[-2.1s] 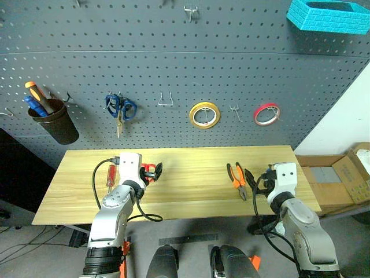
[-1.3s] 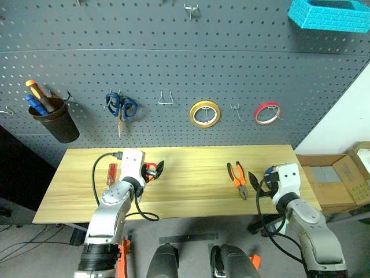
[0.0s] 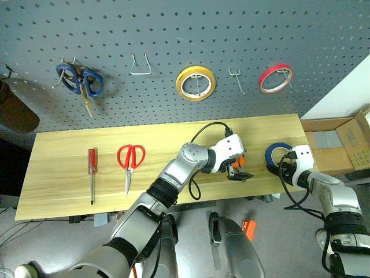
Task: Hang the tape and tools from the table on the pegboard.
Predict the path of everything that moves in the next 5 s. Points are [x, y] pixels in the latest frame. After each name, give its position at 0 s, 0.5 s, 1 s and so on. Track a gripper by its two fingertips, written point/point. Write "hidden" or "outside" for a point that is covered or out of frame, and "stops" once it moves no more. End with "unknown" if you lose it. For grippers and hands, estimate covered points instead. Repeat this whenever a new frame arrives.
blue tape roll: [280, 156] [279, 164] [275, 143] [255, 109] [238, 119] [233, 119] [229, 116] [221, 110] [224, 100] [227, 98] [228, 96]
orange and black pliers: [238, 161] [239, 162] [234, 171] [234, 174] [232, 173] [233, 173] [233, 172] [231, 169] [233, 159] [234, 155] [234, 153]
red-handled scissors: [130, 165] [132, 166] [136, 175] [138, 177] [137, 177] [138, 177] [138, 177] [135, 176] [133, 170] stops
red-handled screwdriver: [92, 174] [94, 175] [102, 184] [104, 185] [103, 185] [104, 185] [104, 185] [101, 185] [97, 179] [95, 178] [94, 178]
left gripper: [245, 151]/[254, 175] [240, 149]/[250, 175] [200, 137]/[219, 157] [198, 109]/[220, 126] [197, 112]/[219, 129] [198, 114]/[220, 131] [197, 123]/[218, 140] [190, 159]/[209, 175] [185, 168]/[204, 186] [181, 167]/[201, 185] [180, 166]/[200, 184]
right gripper: [267, 165]/[283, 162] [271, 175]/[276, 170] [255, 156]/[261, 151] [238, 125]/[243, 119] [224, 136]/[230, 130] [223, 139]/[230, 131] [225, 147]/[234, 137] [230, 177]/[246, 168] [232, 167]/[246, 155] [234, 163]/[247, 152] [234, 161]/[245, 151]

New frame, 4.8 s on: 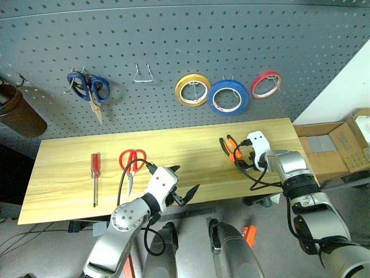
blue tape roll: [228, 97] [230, 95] [231, 93] [230, 94] [230, 95] [238, 101] [247, 108] [254, 112] [254, 110] [254, 108] [265, 105]
orange and black pliers: [235, 154] [234, 153] [232, 151] [232, 153] [226, 155] [206, 108] [187, 62] [174, 39] [175, 40] [176, 41] [185, 53]
red-handled scissors: [132, 169] [130, 168] [128, 168] [129, 167] [130, 166] [138, 166] [145, 166] [149, 166] [150, 163] [151, 161] [156, 156]
red-handled screwdriver: [95, 178] [93, 178] [91, 178] [92, 177] [93, 176] [101, 172] [109, 169] [114, 167] [115, 165] [117, 164] [122, 158]
left gripper: [180, 166]/[200, 184] [180, 166]/[200, 184] [180, 166]/[201, 184] [182, 166]/[202, 184] [177, 162]/[198, 180] [164, 146]/[187, 161] [151, 130]/[177, 143] [142, 119]/[169, 130] [134, 112]/[164, 121] [125, 105]/[158, 112] [111, 116]/[147, 120]
right gripper: [235, 162]/[246, 151] [232, 160]/[243, 151] [230, 157]/[239, 151] [230, 159]/[238, 154] [225, 162]/[232, 157] [205, 119]/[212, 115] [184, 77]/[193, 74] [171, 58]/[179, 55] [172, 58]/[180, 56] [173, 58]/[182, 56] [179, 70]/[189, 68]

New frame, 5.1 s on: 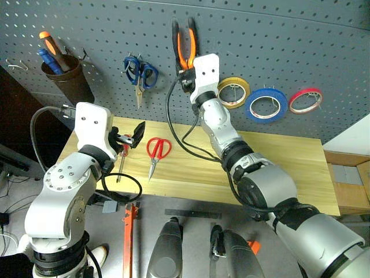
blue tape roll: [266, 105] [267, 105] [253, 104] [238, 102] [239, 100] [235, 99] [234, 98] [236, 98] [239, 102] [238, 108] [237, 112]
orange and black pliers: [186, 56] [187, 57] [174, 64] [158, 72] [160, 69] [155, 69] [154, 68] [154, 68] [158, 71] [164, 78] [168, 82]
red-handled scissors: [157, 155] [157, 155] [149, 159] [138, 164] [138, 164] [137, 165] [136, 165] [135, 164] [131, 145] [114, 114] [113, 109]
red-handled screwdriver: [123, 157] [124, 157] [114, 164] [102, 171] [102, 170] [101, 171] [101, 171] [101, 171] [101, 172] hidden hidden
left gripper: [109, 118]/[145, 122] [116, 110]/[151, 115] [122, 139]/[155, 143] [124, 164]/[155, 167] [109, 180]/[139, 184] [117, 174]/[140, 177] [128, 175]/[135, 177] [129, 174]/[134, 175] [128, 160]/[133, 160] [114, 134]/[120, 134] [113, 128]/[119, 128]
right gripper: [180, 72]/[191, 70] [169, 64]/[201, 59] [182, 135]/[201, 117] [191, 204]/[201, 174] [186, 199]/[194, 169] [188, 192]/[197, 163] [186, 188]/[195, 159] [186, 186]/[194, 158] [188, 165]/[202, 140] [187, 158]/[202, 131] [189, 153]/[205, 127]

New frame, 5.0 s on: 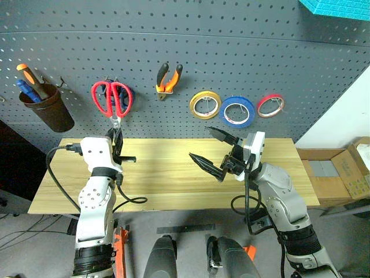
blue tape roll: [237, 112] [235, 112] [237, 105] [242, 93] [243, 92] [247, 97] [251, 102] [251, 103] [248, 103] [248, 103] [246, 105]
orange and black pliers: [168, 82] [167, 83] [164, 74] [157, 59] [158, 57] [166, 61] [174, 65] [174, 66] [174, 66] [176, 67] [176, 71]
red-handled scissors: [113, 109] [112, 104] [109, 98] [99, 87] [94, 86] [105, 86] [116, 87] [118, 87] [117, 87] [117, 87] [121, 90]
red-handled screwdriver: hidden hidden [106, 171] [100, 167] [84, 137] [62, 89] [39, 41] hidden [36, 68] [52, 69] hidden
left gripper: [113, 128]/[119, 128] [105, 129]/[135, 130] [84, 156]/[116, 156] [82, 156]/[111, 157] [74, 127]/[94, 127] [56, 79]/[69, 79] [38, 32]/[45, 31] [23, 4]/[29, 4] [30, 46]/[36, 45] [19, 50]/[43, 44] [64, 34]/[101, 37]
right gripper: [189, 153]/[205, 127] [190, 153]/[206, 127] [159, 183]/[170, 151] [147, 182]/[157, 150] [148, 170]/[160, 141] [153, 151]/[168, 125] [157, 132]/[176, 110] [161, 118]/[182, 97] [165, 117]/[186, 97] [165, 118]/[187, 97] [179, 131]/[201, 111]

